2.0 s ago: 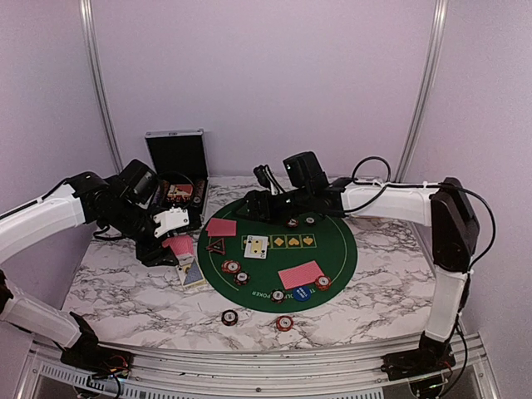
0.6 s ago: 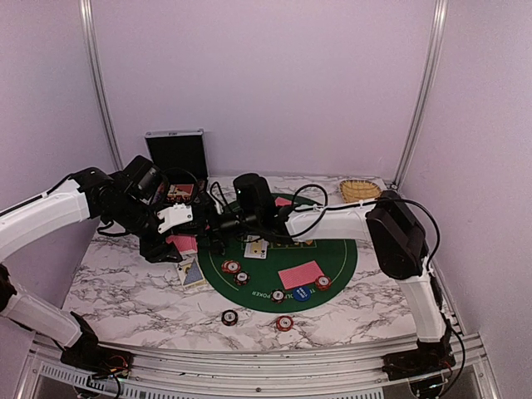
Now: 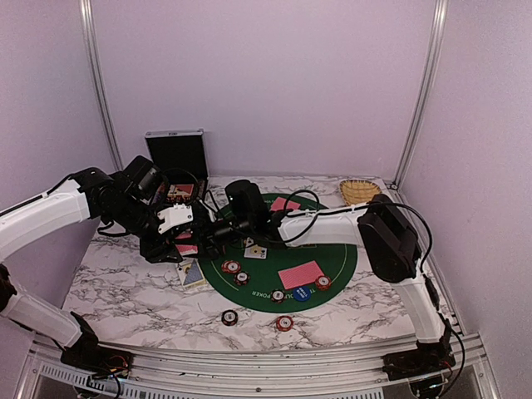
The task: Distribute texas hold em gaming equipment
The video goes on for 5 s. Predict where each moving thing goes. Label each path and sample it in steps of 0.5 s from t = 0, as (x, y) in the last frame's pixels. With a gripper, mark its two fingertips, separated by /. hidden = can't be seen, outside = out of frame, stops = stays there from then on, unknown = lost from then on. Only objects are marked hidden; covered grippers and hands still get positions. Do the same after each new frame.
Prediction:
red-backed playing card: (182, 243) (183, 243) (186, 243) (189, 242) (191, 241) (196, 236) (227, 217) (266, 212) hidden hidden hidden
robot's right gripper: (171, 242)/(183, 255) (175, 243)/(186, 254) (186, 240)/(193, 247) (195, 238)/(199, 242) (202, 239)/(204, 241) (208, 229)/(208, 230) (239, 211)/(239, 211) (272, 210)/(272, 210) (274, 227)/(274, 227) (262, 240)/(263, 240) (259, 260)/(261, 249)

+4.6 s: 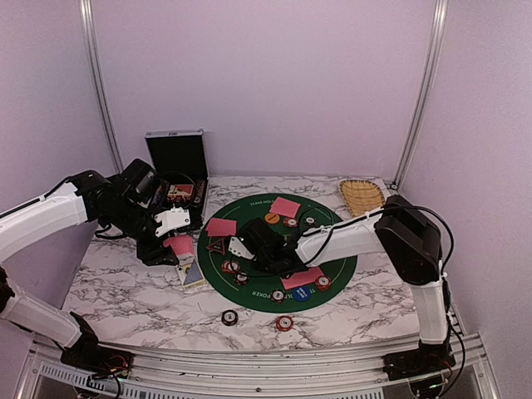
robot's right gripper: (262, 246)/(262, 246) (258, 261)/(261, 246) (268, 237)/(280, 221) (267, 240)/(284, 233) (235, 234)/(255, 241) (202, 230)/(218, 244) (187, 235)/(201, 250) (177, 238)/(189, 254) (169, 246)/(180, 261) (172, 248)/(180, 260) (183, 246)/(188, 253)

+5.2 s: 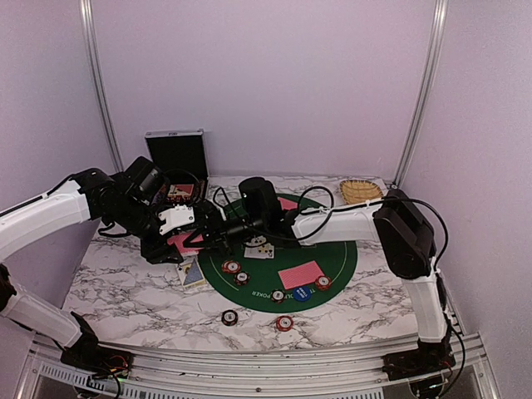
red-backed playing card: (185, 243) (187, 241) (188, 240) (188, 239) (188, 239) (193, 237) (226, 228) (259, 218) hidden hidden hidden
robot's right gripper: (186, 244)/(190, 249) (190, 243)/(192, 246) (193, 240)/(200, 250) (200, 234)/(203, 239) (198, 236)/(200, 239) (201, 238)/(202, 238) (234, 225)/(234, 225) (265, 204)/(265, 204) (287, 219)/(287, 219) (278, 229)/(278, 228) (274, 248)/(275, 242)

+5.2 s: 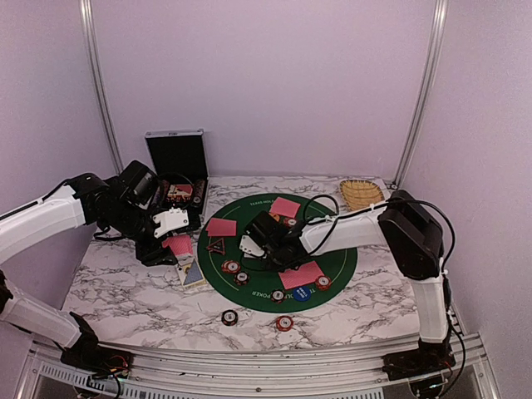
robot's right gripper: (272, 255)/(275, 245) (274, 224)/(282, 213) (280, 225)/(291, 221) (287, 264)/(294, 262) (293, 271)/(299, 270) (261, 235)/(277, 238) (206, 236)/(220, 246) (196, 235)/(207, 249) (187, 243)/(197, 259) (177, 243)/(187, 259) (181, 246)/(188, 257)

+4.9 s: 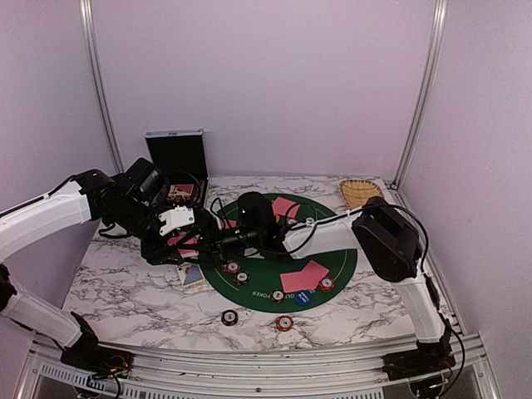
red-backed playing card: (183, 244) (189, 243) (192, 242) (224, 239) (256, 237) (282, 239) (283, 245) stops
robot's right gripper: (179, 246)/(186, 259) (192, 243)/(196, 251) (198, 243)/(199, 245) (207, 238)/(207, 238) (262, 227)/(262, 227) (286, 239)/(286, 239) (292, 243)/(295, 244) (296, 240)/(305, 240) (254, 204)/(270, 209) (204, 230)/(216, 241) (185, 235)/(196, 247)

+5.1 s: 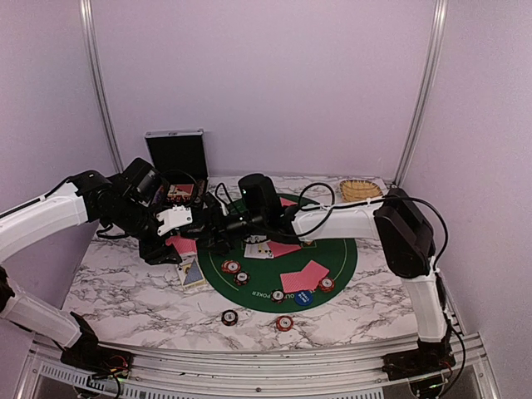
red-backed playing card: (181, 243) (181, 243) (181, 244) (184, 244) (185, 243) (186, 243) (186, 243) (192, 240) (222, 229) (265, 236) (301, 244)
robot's left gripper: (176, 240)/(180, 262) (176, 240)/(180, 262) (176, 240)/(179, 262) (176, 241)/(179, 262) (176, 240)/(179, 262) (176, 240)/(179, 262) (176, 240)/(179, 262) (176, 240)/(179, 262) (175, 240)/(178, 262) (170, 239)/(174, 260) (160, 238)/(166, 258)
robot's right gripper: (182, 235)/(193, 247) (175, 243)/(186, 255) (178, 247)/(187, 257) (188, 244)/(196, 253) (196, 241)/(200, 245) (199, 239)/(202, 243) (196, 237)/(199, 241) (199, 239)/(199, 239) (238, 227)/(238, 227) (299, 220)/(299, 221) (312, 244)/(312, 245)

